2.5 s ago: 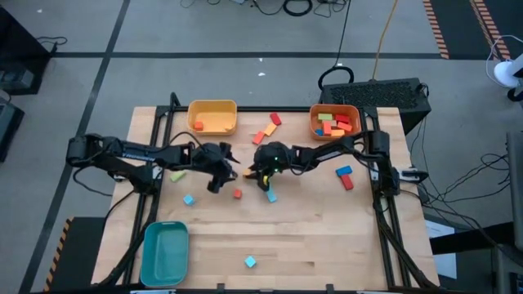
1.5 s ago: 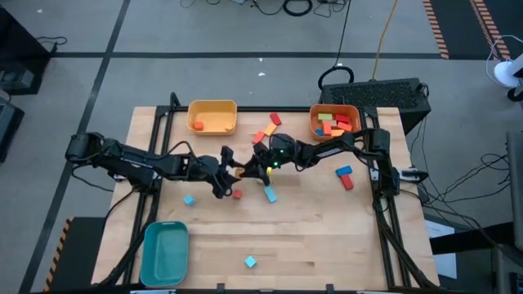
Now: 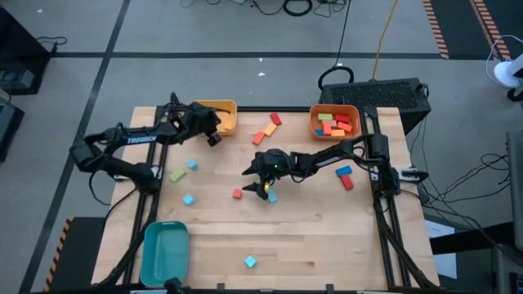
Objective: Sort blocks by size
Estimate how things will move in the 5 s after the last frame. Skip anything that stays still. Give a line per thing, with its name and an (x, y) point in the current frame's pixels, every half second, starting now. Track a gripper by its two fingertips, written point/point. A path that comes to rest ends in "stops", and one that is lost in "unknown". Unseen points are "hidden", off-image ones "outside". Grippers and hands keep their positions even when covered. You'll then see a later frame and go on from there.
red cube: (238, 194) (238, 194) (237, 193) (235, 191) (231, 185) (229, 179) (228, 175) (227, 173) (225, 164) (224, 155) hidden
robot's left gripper: (214, 117)/(218, 123) (207, 109)/(217, 118) (214, 114)/(223, 126) (224, 136)/(226, 149) (228, 158)/(225, 170) (229, 167)/(224, 178) (229, 170)/(224, 182) (233, 169)/(228, 181) (231, 166)/(228, 174) (225, 146)/(225, 154) (215, 119)/(218, 125)
robot's right gripper: (241, 188)/(242, 174) (240, 193)/(241, 179) (236, 202)/(236, 188) (237, 196)/(237, 191) (230, 190)/(230, 185) (227, 181)/(227, 178) (225, 177)/(225, 174) (224, 175)/(224, 171) (224, 173)/(224, 170) (224, 168)/(226, 160) (227, 170)/(229, 163)

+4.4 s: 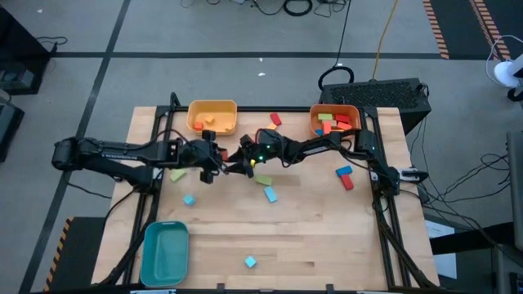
red cube: (224, 155) hidden hidden hidden hidden (209, 127) (209, 127) (209, 127) (209, 127) (209, 127) hidden
robot's left gripper: (227, 150)/(226, 158) (217, 124)/(220, 130) (205, 117)/(209, 122) (202, 112)/(210, 119) (203, 130)/(208, 139) (191, 150)/(197, 158) (187, 155)/(197, 168) (188, 157)/(198, 168) (187, 159)/(196, 168) (191, 162)/(195, 166) (200, 147)/(204, 151)
robot's right gripper: (224, 169)/(224, 161) (227, 170)/(229, 162) (228, 173)/(231, 165) (229, 174)/(231, 166) (230, 178)/(231, 169) (230, 182)/(231, 173) (231, 184)/(231, 176) stops

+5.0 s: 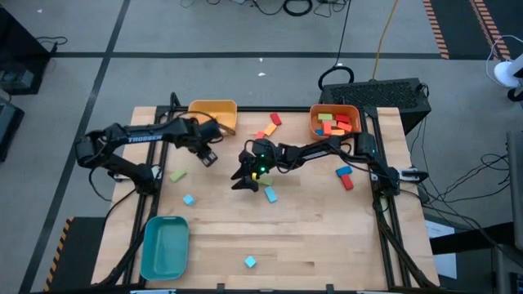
robot's left gripper: (200, 147)/(204, 151) (210, 123)/(215, 128) (208, 118)/(214, 123) (210, 118)/(217, 125) (211, 133)/(217, 142) (205, 146)/(211, 156) (198, 179)/(204, 189) (187, 190)/(194, 198) (183, 194)/(193, 205) (185, 194)/(192, 202) (188, 193)/(192, 197)
robot's right gripper: (231, 187)/(231, 179) (231, 189)/(230, 181) (231, 190)/(230, 181) (231, 190)/(230, 181) (232, 191)/(231, 182) (233, 192)/(232, 182) (232, 198)/(232, 189) stops

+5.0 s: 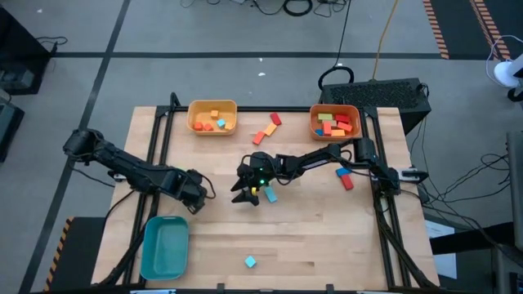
robot's left gripper: (188, 193)/(192, 197) (200, 180)/(204, 185) (208, 135)/(212, 139) (211, 118)/(216, 121) (208, 115)/(215, 118) (199, 127)/(206, 134) (189, 147)/(195, 156) (176, 164)/(182, 172) (176, 171)/(183, 178) (177, 170)/(184, 177) (182, 175)/(185, 178)

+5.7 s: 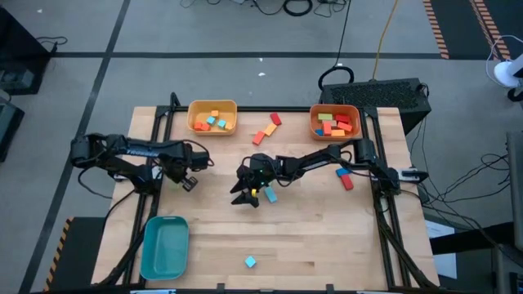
robot's left gripper: (174, 178)/(175, 178) (190, 178)/(190, 178) (203, 178)/(203, 179) (206, 175)/(203, 188) (201, 177)/(195, 190) (200, 181)/(198, 187) (215, 178)/(214, 184) (234, 181)/(234, 187) (240, 182)/(239, 196) (246, 203)/(240, 216) (252, 237)/(242, 250)
robot's right gripper: (231, 203)/(230, 193) (231, 203)/(230, 193) (231, 204)/(231, 194) (231, 203)/(231, 194) (232, 204)/(231, 194) (234, 198)/(235, 187) (266, 196)/(269, 182) (276, 202)/(279, 189) (279, 203)/(283, 190) (278, 204)/(283, 191) (278, 209)/(283, 197)

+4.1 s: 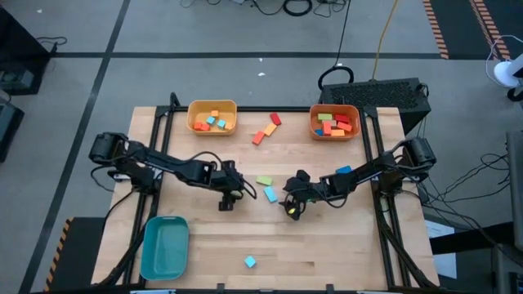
light blue cube: (250, 261) (250, 261) (250, 261) (251, 260) (256, 257) (261, 255) (261, 255) (261, 255) (261, 239) (255, 204) (242, 152)
robot's left gripper: (241, 181)/(240, 196) (249, 212)/(242, 226) (254, 243)/(244, 256) (255, 253)/(247, 267) (255, 250)/(253, 256) (254, 255)/(252, 258) (261, 245)/(255, 265) (266, 247)/(260, 267) (265, 249)/(263, 258) (256, 196)/(258, 204) (242, 150)/(245, 156)
robot's right gripper: (279, 203)/(283, 190) (279, 206)/(283, 193) (278, 211)/(282, 200) (281, 224)/(284, 211) (281, 225)/(285, 212) (284, 230)/(287, 217) (284, 228)/(287, 215) (283, 227)/(286, 214) (283, 227)/(286, 214) (282, 224)/(286, 210) (277, 205)/(282, 193)

